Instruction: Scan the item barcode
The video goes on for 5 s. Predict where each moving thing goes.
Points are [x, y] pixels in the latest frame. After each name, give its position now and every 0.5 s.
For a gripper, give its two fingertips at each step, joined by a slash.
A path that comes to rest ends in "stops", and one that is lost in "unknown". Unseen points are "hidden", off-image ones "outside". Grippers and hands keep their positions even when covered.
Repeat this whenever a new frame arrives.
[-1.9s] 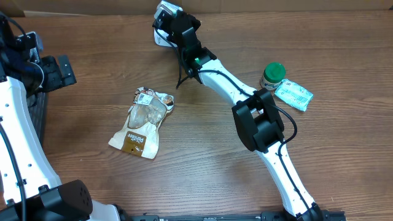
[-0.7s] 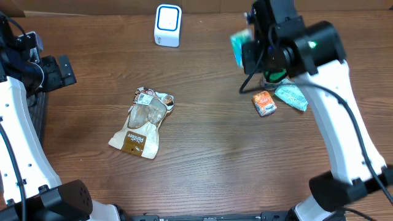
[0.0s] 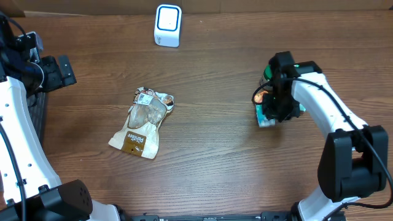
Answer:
small teal tissue pack: [265, 115] [268, 125] [268, 125] [268, 125] [268, 125] [268, 125] [268, 125] [268, 125] hidden hidden hidden
beige and brown snack pouch: [142, 123] [142, 123] [142, 123] [142, 123] [142, 123] [143, 122] [147, 120] [152, 118] [159, 120] stops
robot's right gripper: [270, 117]/[275, 118] [261, 100]/[276, 103] [232, 78]/[247, 83] [176, 107]/[194, 110] [153, 126]/[171, 128] [149, 120]/[163, 122] [151, 119]/[159, 120] [165, 115]/[166, 115] [180, 113]/[195, 113] [174, 118]/[189, 120] [172, 126]/[176, 127]

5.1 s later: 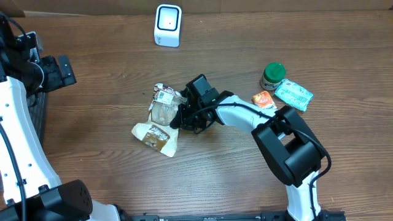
beige and brown snack pouch: [161, 120] [174, 108] [176, 98] [174, 91] [174, 85] [175, 26] [191, 8] [193, 8] [189, 9] [183, 10] [216, 17]
robot's right gripper: [174, 126]/[175, 126] [190, 117]/[190, 117] [186, 98]/[186, 98] [186, 93]/[186, 93] [186, 86]/[186, 86] [189, 19]/[189, 19] [192, 3]/[192, 3] [196, 12]/[196, 12] [195, 15]/[195, 15] [187, 17]/[187, 17] [209, 23]/[209, 23]

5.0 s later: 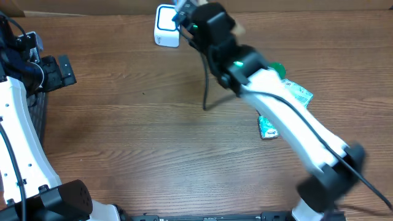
beige and brown snack pouch: [216, 17] [244, 94] [254, 109] [248, 112] stops
robot's right gripper: [209, 23]/[209, 23] [246, 89]/[246, 89] [256, 98]/[266, 95] [251, 88]/[270, 83] [258, 79]/[292, 66] [267, 90]/[303, 74] [262, 87]/[297, 73] [267, 81]/[305, 63] [274, 107]/[311, 91] [270, 127]/[306, 112] [261, 133]/[292, 119]

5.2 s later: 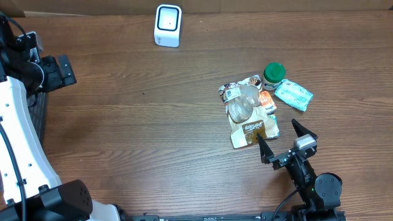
robot's left gripper: [38, 88]/[73, 75] [38, 88]/[74, 75] [38, 88]/[73, 75] [38, 88]/[73, 75] [40, 88]/[75, 74] [33, 81]/[78, 74] [66, 108]/[106, 105] [85, 115]/[121, 116] [81, 130]/[114, 124] [88, 133]/[121, 128] [98, 130]/[132, 129]

